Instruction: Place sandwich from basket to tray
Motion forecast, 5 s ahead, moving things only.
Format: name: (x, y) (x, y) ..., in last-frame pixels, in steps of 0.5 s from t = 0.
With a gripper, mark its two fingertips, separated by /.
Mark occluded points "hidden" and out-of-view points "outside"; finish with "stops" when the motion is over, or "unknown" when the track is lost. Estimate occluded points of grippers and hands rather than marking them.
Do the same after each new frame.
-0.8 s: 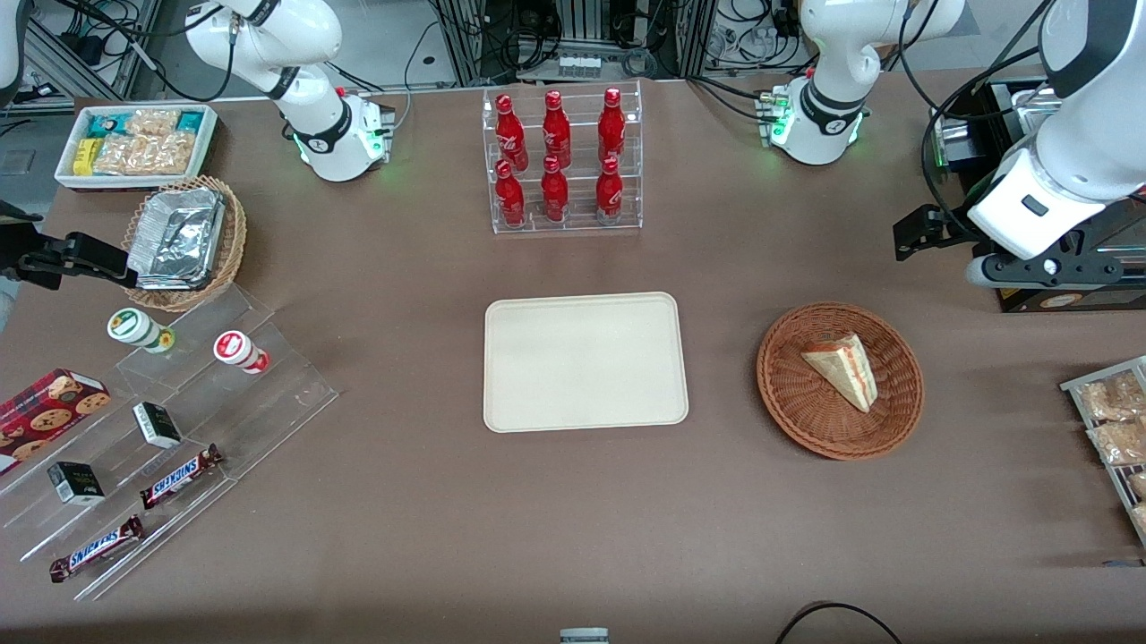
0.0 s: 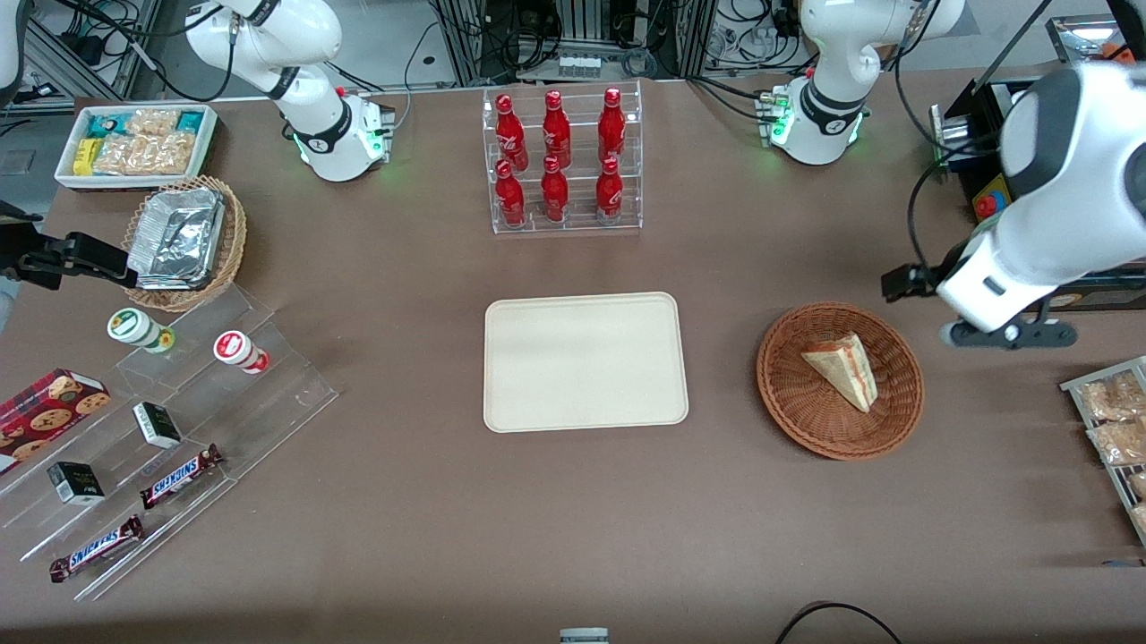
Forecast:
triangular sandwich: (843, 368) (843, 368) (843, 368) (843, 368) (843, 368) (844, 368) (848, 368) (837, 368) (761, 368) (684, 368) (611, 366)
gripper: (892, 297)/(959, 296) (858, 333)/(916, 330) (845, 353)/(892, 332) (846, 363)/(875, 327) (840, 366)/(869, 330) (830, 371)/(857, 335) (835, 364)/(851, 345) (848, 354)/(855, 346) (794, 349)/(801, 344) (687, 340)/(696, 337) (609, 333)/(618, 331)

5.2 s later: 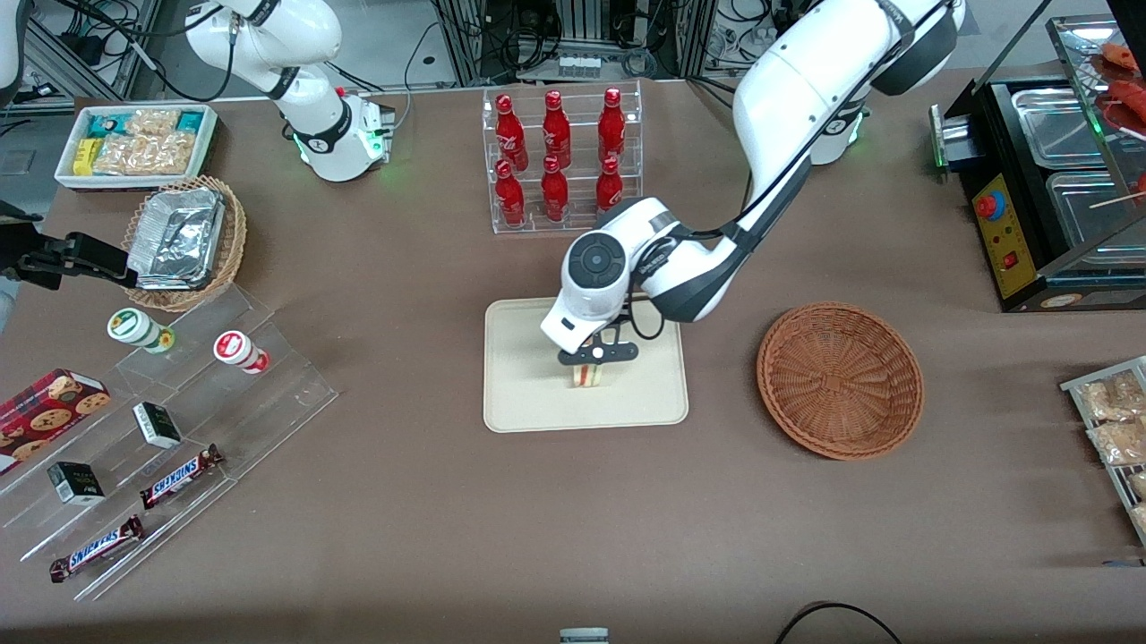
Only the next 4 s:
gripper: (588, 331)/(597, 330) (578, 347)/(586, 345) (586, 339)/(594, 336) (586, 340)/(594, 337) (574, 353)/(610, 340) (597, 343)/(653, 331) (709, 344)/(772, 331) (816, 328)/(882, 319) (880, 292)/(951, 287)

